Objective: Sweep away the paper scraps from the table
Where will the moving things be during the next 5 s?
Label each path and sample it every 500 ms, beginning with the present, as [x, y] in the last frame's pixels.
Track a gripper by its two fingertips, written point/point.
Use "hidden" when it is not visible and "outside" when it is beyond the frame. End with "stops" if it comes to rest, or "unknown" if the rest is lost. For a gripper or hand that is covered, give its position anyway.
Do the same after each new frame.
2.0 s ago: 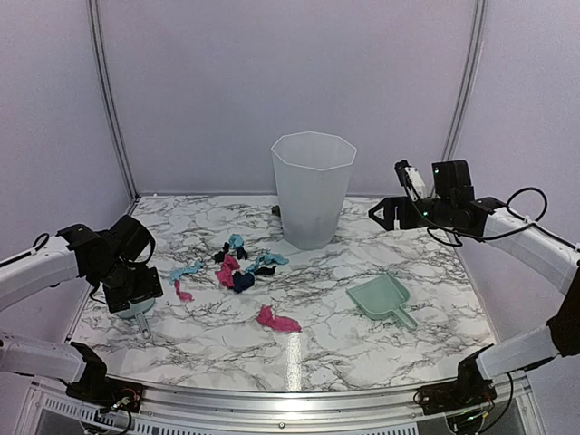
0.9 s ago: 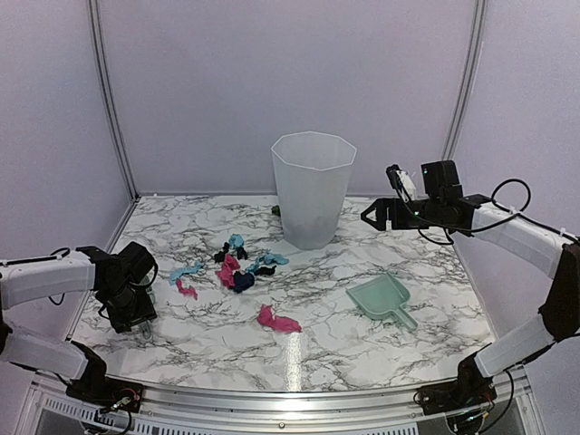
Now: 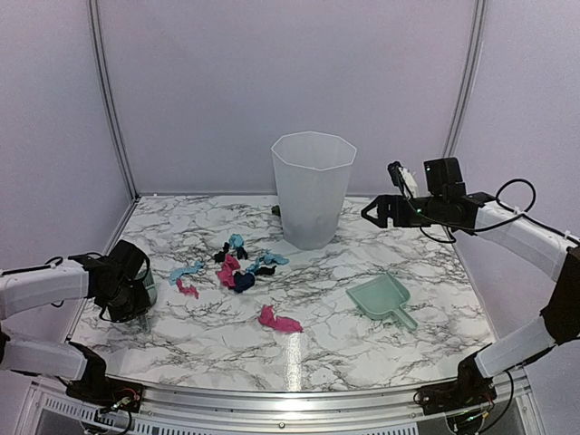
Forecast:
green hand brush: [140, 295] [150, 240] [193, 201] [221, 184] [233, 185] [232, 188] [225, 195] [224, 199] [224, 203] [226, 220] [232, 236]
robot's left gripper: [138, 312]/[143, 309] [148, 262]/[153, 259] [191, 223]/[196, 221] [216, 205]/[222, 203] [226, 209]/[231, 207] [226, 212]/[232, 210] [212, 217]/[228, 212] [162, 205]/[199, 202] [167, 215]/[200, 238] [189, 228]/[206, 267] [200, 221]/[214, 260]
robot's right gripper: [362, 214]/[387, 214] [349, 199]/[370, 203] [299, 170]/[320, 184] [258, 160]/[279, 178] [241, 171]/[255, 183] [238, 184]/[243, 188] [232, 191]/[232, 192] [235, 192]/[236, 193] [232, 193]/[233, 194] [237, 213]/[237, 213] [243, 226]/[244, 227]

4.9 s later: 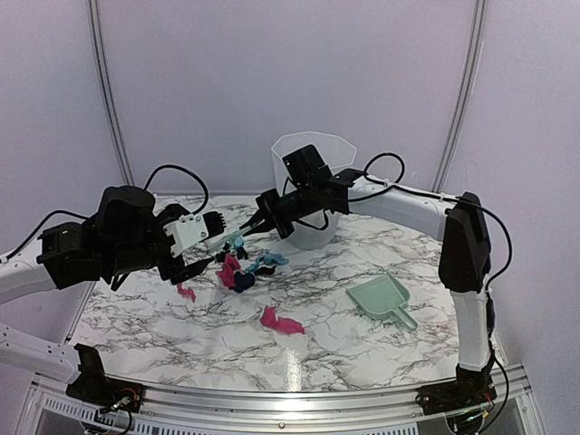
green hand brush: [231, 237] [238, 228] [241, 231] [244, 235] [246, 239] [246, 239] [246, 239] [240, 235] [226, 228] [192, 229] [181, 243]
robot's left gripper: [199, 221]/[212, 259] [215, 234]/[224, 260] [219, 237]/[223, 247] [219, 236]/[223, 247] [219, 242]/[223, 253] [220, 243]/[224, 254] [222, 241]/[226, 250] [224, 243]/[225, 244] [209, 232]/[209, 233] [172, 235]/[172, 235] [158, 245]/[158, 245]
robot's right gripper: [244, 229]/[244, 229] [245, 220]/[246, 221] [251, 227]/[251, 228] [252, 230]/[253, 231] [254, 235]/[254, 235] [253, 233]/[254, 234] [253, 233]/[253, 234] [251, 228]/[256, 240] [248, 191]/[264, 231] [248, 165]/[276, 174] [332, 231]/[370, 220]

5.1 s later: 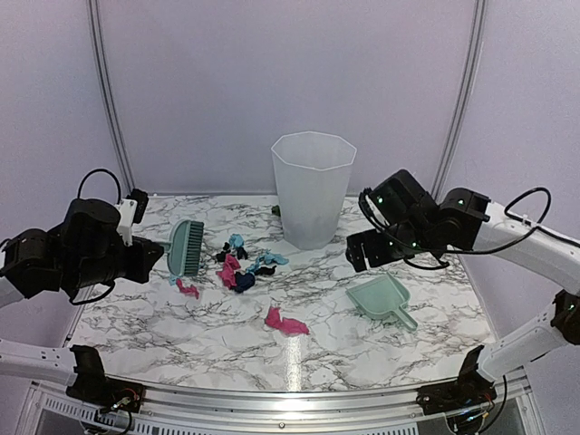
green hand brush: [180, 247] [188, 266] [188, 266] [188, 265] [188, 262] [187, 260] [204, 247] [220, 234] [213, 231] [208, 234] [200, 236]
green dustpan: [382, 299] [382, 299] [382, 299] [376, 298] [364, 296] [322, 279] [310, 274] [310, 274] [309, 274] [307, 273] [300, 273]
robot's left gripper: [160, 250]/[160, 250] [168, 264]/[169, 264] [167, 263]/[167, 263] [165, 262]/[166, 262] [162, 258]/[162, 259] [161, 257]/[161, 258] [182, 239]/[183, 240] [203, 226]/[204, 226] [194, 224]/[195, 224] [189, 227]/[190, 227] [179, 231]/[180, 231]
robot's right gripper: [349, 254]/[387, 244] [384, 300]/[421, 297] [388, 327]/[415, 324] [387, 318]/[403, 318] [370, 319]/[377, 318] [331, 301]/[337, 299] [320, 297]/[339, 288] [330, 308]/[348, 296] [317, 297]/[329, 287] [315, 289]/[324, 283] [315, 284]/[320, 281]

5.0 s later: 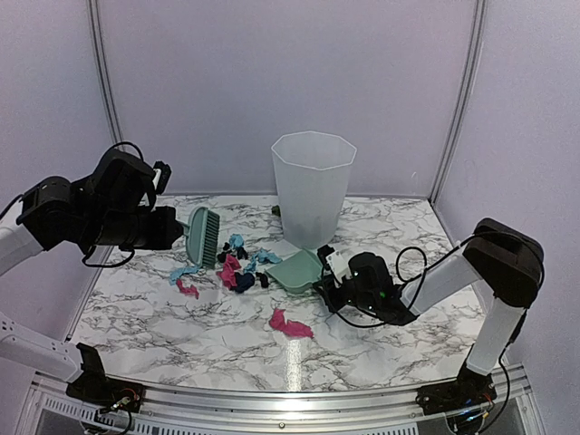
green hand brush: [199, 236] [189, 238] [181, 241] [186, 245] [209, 260] [223, 274] [237, 287] [222, 273] [227, 283] [226, 280] [224, 286]
green dustpan: [300, 273] [310, 265] [326, 262] [350, 300] [348, 331] [340, 338] [323, 333] [320, 343] [311, 345] [323, 340] [321, 338]
long pink paper scrap: [290, 325] [292, 325] [295, 325] [295, 325] [295, 325] [293, 326] [278, 329] [273, 334] stops
crumpled pink paper scrap: [227, 271] [227, 271] [227, 271] [227, 271] [228, 271] [236, 277] [260, 296] [266, 296] stops
navy paper scrap: [243, 282] [243, 282] [243, 282] [243, 282] [243, 282] [249, 285] [270, 312] stops
small black paper scrap: [263, 279] [263, 279] [263, 279] [263, 279] [263, 279] [264, 280] [281, 285] stops
robot's left gripper: [179, 231]/[180, 231] [169, 234]/[170, 234] [161, 237]/[161, 237] [174, 240]/[174, 240] [202, 249]/[203, 249] [216, 264]/[217, 264] [223, 268]/[223, 268] [210, 258]/[211, 259] [221, 269]/[222, 269] [219, 265]/[220, 266] [217, 271]/[217, 271]
robot's right gripper: [315, 284]/[320, 281] [322, 264]/[327, 260] [348, 266]/[353, 262] [371, 298]/[376, 296] [370, 329]/[375, 326] [363, 340]/[368, 335] [345, 338]/[349, 333] [346, 345]/[351, 340] [335, 357]/[340, 351] [350, 348]/[355, 342] [346, 343]/[351, 337]

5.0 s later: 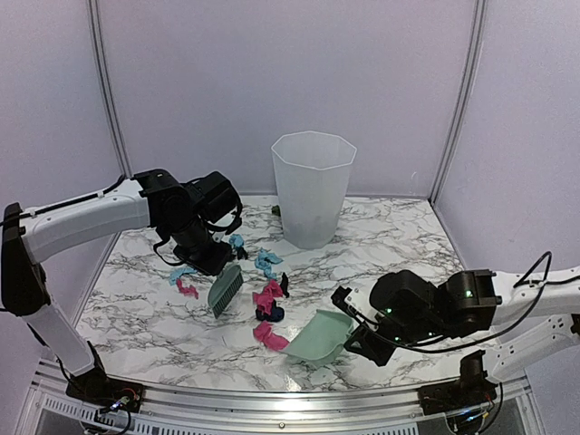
green hand brush: [224, 286] [231, 288] [238, 289] [246, 292] [256, 294] [250, 284] [236, 259] [211, 239] [189, 227] [179, 226] [175, 226]
green dustpan: [322, 338] [315, 328] [308, 319] [300, 313] [293, 312] [293, 311] [290, 303] [288, 294] [283, 281] [275, 236] [276, 172]
long pink paper scrap: [271, 337] [271, 338] [270, 339] [269, 341] [269, 342] [270, 342] [276, 354] [285, 366] [301, 393] [341, 415] [363, 421]
crumpled pink paper scrap: [266, 296] [268, 296] [270, 296] [273, 298] [282, 301] [282, 298] [285, 293] [282, 284] [277, 271] [273, 227] [279, 164]
navy paper scrap: [270, 313] [269, 313] [267, 313] [266, 314] [273, 317] [275, 316] [273, 309] [270, 301] [264, 288] [257, 240] [262, 172]
robot's left gripper: [217, 271]/[217, 271] [220, 270]/[221, 270] [231, 273]/[232, 274] [240, 277]/[241, 277] [248, 277]/[248, 277] [244, 268]/[244, 269] [227, 245]/[228, 245] [199, 226]/[200, 226] [178, 220]/[179, 220] [170, 221]/[170, 221] [163, 221]/[164, 221]
robot's right gripper: [347, 345]/[352, 339] [339, 323]/[344, 317] [332, 316]/[336, 311] [323, 321]/[327, 316] [316, 319]/[320, 314] [315, 320]/[319, 315] [314, 314]/[318, 308] [313, 304]/[317, 298] [309, 296]/[313, 290] [297, 250]/[303, 245] [297, 185]/[304, 183]

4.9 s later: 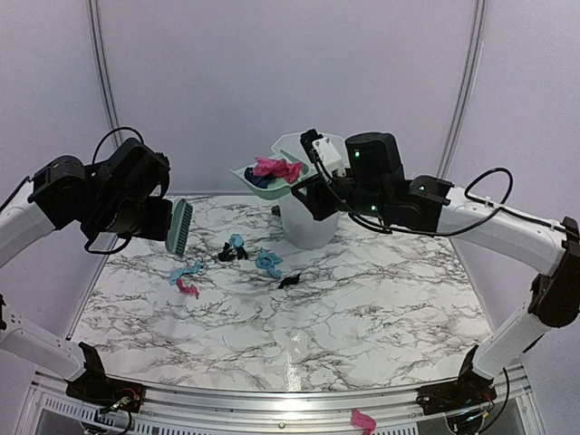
green hand brush: [175, 226] [171, 226] [177, 232] [226, 246] [318, 304] [367, 392] [374, 410] [333, 338] [277, 299] [255, 289] [246, 276]
green dustpan: [274, 176] [292, 136] [300, 127] [304, 118] [310, 107] [342, 96] [362, 113] [384, 107] [388, 117] [378, 175] [357, 240]
long pink paper scrap: [363, 421] [363, 421] [363, 421] [363, 421] [364, 422] [365, 424] [366, 425] [343, 360] [285, 313] [261, 299] [247, 282]
crumpled pink paper scrap: [276, 169] [298, 128] [308, 123] [320, 167] hidden hidden hidden hidden hidden hidden hidden
navy paper scrap: [259, 177] [285, 130] [300, 127] [317, 150] hidden hidden hidden hidden hidden hidden hidden
robot's left gripper: [163, 221]/[164, 221] [159, 220]/[159, 220] [161, 224]/[162, 224] [205, 234]/[206, 234] [291, 285]/[291, 285] [348, 370]/[349, 370] [361, 392]/[362, 392] [326, 329]/[327, 329] [269, 293]/[269, 294] [241, 285]/[242, 285] [233, 263]/[234, 263]
robot's right gripper: [295, 189]/[302, 187] [310, 143]/[317, 144] [316, 133]/[320, 137] [322, 124]/[323, 131] [333, 112]/[333, 119] [364, 106]/[366, 113] [380, 123]/[383, 130] [405, 116]/[409, 123] [410, 125]/[415, 131] [423, 173]/[428, 174] [385, 266]/[391, 265]

